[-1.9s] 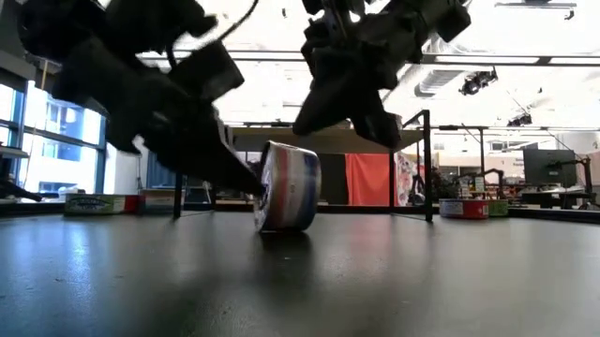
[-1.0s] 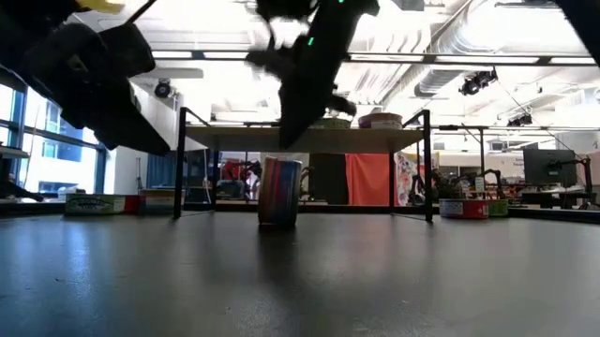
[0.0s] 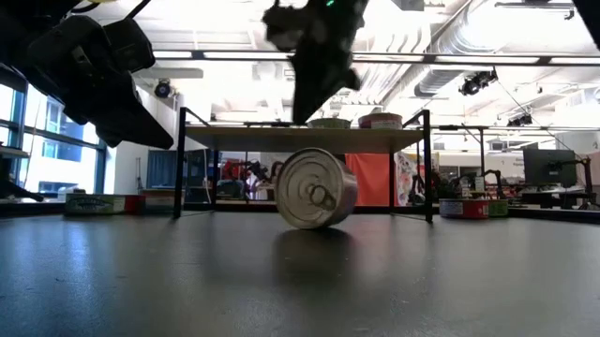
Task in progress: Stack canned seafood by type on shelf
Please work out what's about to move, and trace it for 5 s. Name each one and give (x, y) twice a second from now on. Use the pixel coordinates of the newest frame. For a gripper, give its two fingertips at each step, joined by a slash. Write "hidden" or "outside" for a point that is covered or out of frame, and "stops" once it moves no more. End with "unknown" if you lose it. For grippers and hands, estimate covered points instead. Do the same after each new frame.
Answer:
blue and pink seafood can: (316, 188) (344, 188) (356, 188) (350, 187) (375, 130) (400, 72) (391, 83) (381, 93) (375, 99) stops
right gripper: (297, 124)/(301, 122) (338, 79)/(356, 112) (346, 147)/(377, 157) (355, 183)/(382, 171) (374, 122)/(397, 123) (392, 61)/(412, 75) (382, 71)/(401, 89) (372, 82)/(390, 102) (367, 88)/(383, 110) (367, 88)/(383, 110) (367, 78)/(385, 104)

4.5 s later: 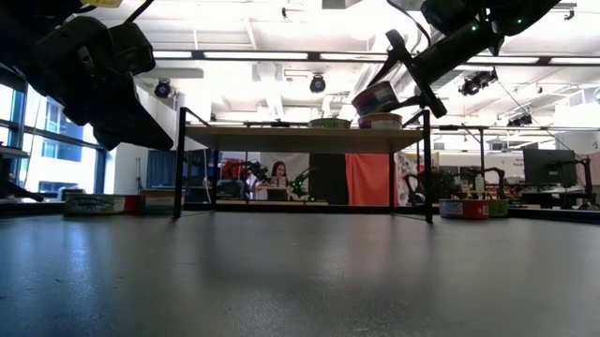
left gripper: (168, 149)/(172, 145) (168, 149)/(172, 145) (168, 150)/(172, 146) (168, 150)/(172, 146) (168, 150)/(172, 146) (176, 141)/(181, 138) (211, 108)/(217, 104) (322, 52)/(326, 49) (374, 70)/(377, 66) (372, 73)/(375, 70) (374, 75)/(376, 72)
right gripper: (367, 88)/(383, 110) (367, 78)/(385, 104) (367, 69)/(386, 98) (371, 63)/(392, 94) (381, 65)/(405, 92) (390, 66)/(415, 91) (396, 66)/(420, 91) (397, 74)/(412, 92) (397, 89)/(400, 93) (395, 93)/(398, 96) (396, 106)/(399, 108)

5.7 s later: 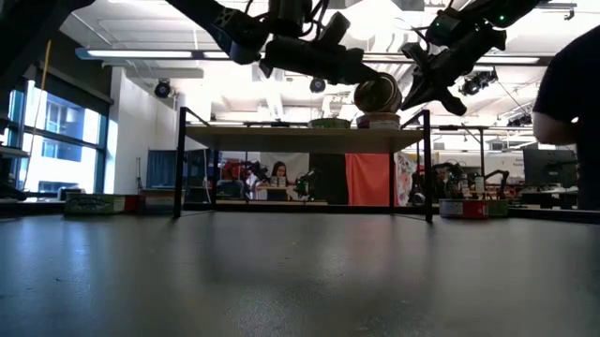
left gripper: (377, 79)/(380, 75) (377, 76)/(380, 73) (377, 75)/(380, 72) (377, 75)/(380, 73) (378, 77)/(380, 74) (384, 80)/(386, 76) (381, 81)/(384, 77) (369, 61)/(372, 57) (353, 43)/(356, 39) (335, 36)/(339, 32) (319, 30)/(323, 26)
right gripper: (400, 108)/(403, 110) (393, 110)/(397, 113) (397, 109)/(400, 112) (399, 106)/(402, 110) (392, 104)/(396, 109) (384, 103)/(389, 111) (384, 107)/(387, 113) (390, 105)/(392, 109) (419, 101)/(422, 103) (462, 99)/(467, 99) (501, 103)/(507, 100)

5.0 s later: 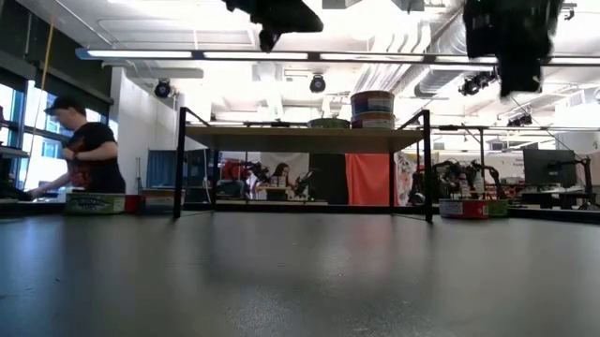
red seafood can: (464, 209) (464, 209) (485, 210) (518, 212) (466, 214) (388, 217) (344, 222) (340, 222) (309, 222) (299, 219) (285, 206)
left gripper: (319, 30)/(323, 26) outside outside outside outside outside (301, 41)/(307, 34) (278, 119)/(283, 112) (303, 176)/(310, 170) (265, 182)/(272, 177) (250, 185)/(258, 180)
right gripper: (502, 97)/(509, 95) (479, 176)/(484, 174) (499, 201)/(505, 199) (533, 201)/(540, 199) (481, 201)/(489, 199) (415, 187)/(423, 186) (409, 174)/(419, 174) (443, 222)/(454, 222) (394, 246)/(410, 247) (389, 242)/(404, 243) (357, 210)/(369, 212)

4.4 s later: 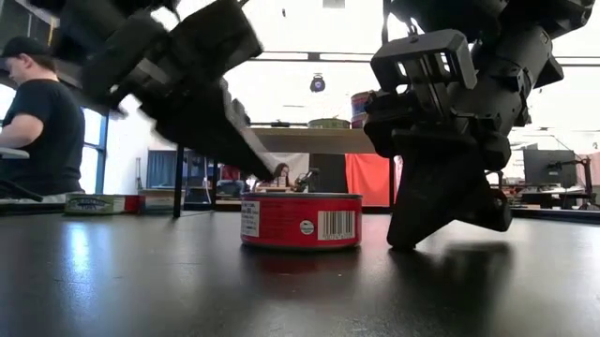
red seafood can: (301, 221) (286, 208) (272, 194) (265, 188) (262, 185) (259, 183) (258, 183) (257, 183) (259, 173) (273, 124) (283, 87)
left gripper: (267, 182)/(274, 177) (252, 185)/(260, 179) (237, 188)/(246, 182) (221, 160)/(229, 154) (202, 111)/(209, 106) (184, 63)/(189, 58) outside outside outside outside outside
right gripper: (393, 246)/(409, 247) (362, 214)/(374, 216) (330, 182)/(338, 186) (309, 142)/(321, 148) (295, 97)/(315, 106) (281, 51)/(308, 64) (284, 95)/(287, 94) (287, 139)/(265, 125) (290, 165)/(251, 142) (291, 119)/(271, 103) (293, 86)/(287, 75)

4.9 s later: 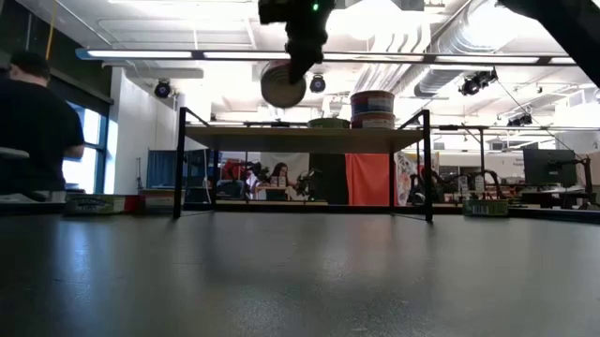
red seafood can: (283, 84) (284, 98) (285, 112) (285, 120) (284, 124) stops
left gripper: outside outside outside outside outside outside outside (15, 101)/(22, 96) (183, 161)/(191, 155) (251, 139)/(259, 134) (206, 112)/(214, 105)
right gripper: (292, 82)/(287, 72) (293, 98)/(290, 87) (294, 114)/(293, 102) (297, 117)/(298, 103) (301, 111)/(303, 96) (357, 137)/(355, 121) (456, 160)/(457, 151) (528, 166)/(536, 163) (517, 161)/(525, 158) (434, 119)/(442, 119) (353, 119)/(366, 156)

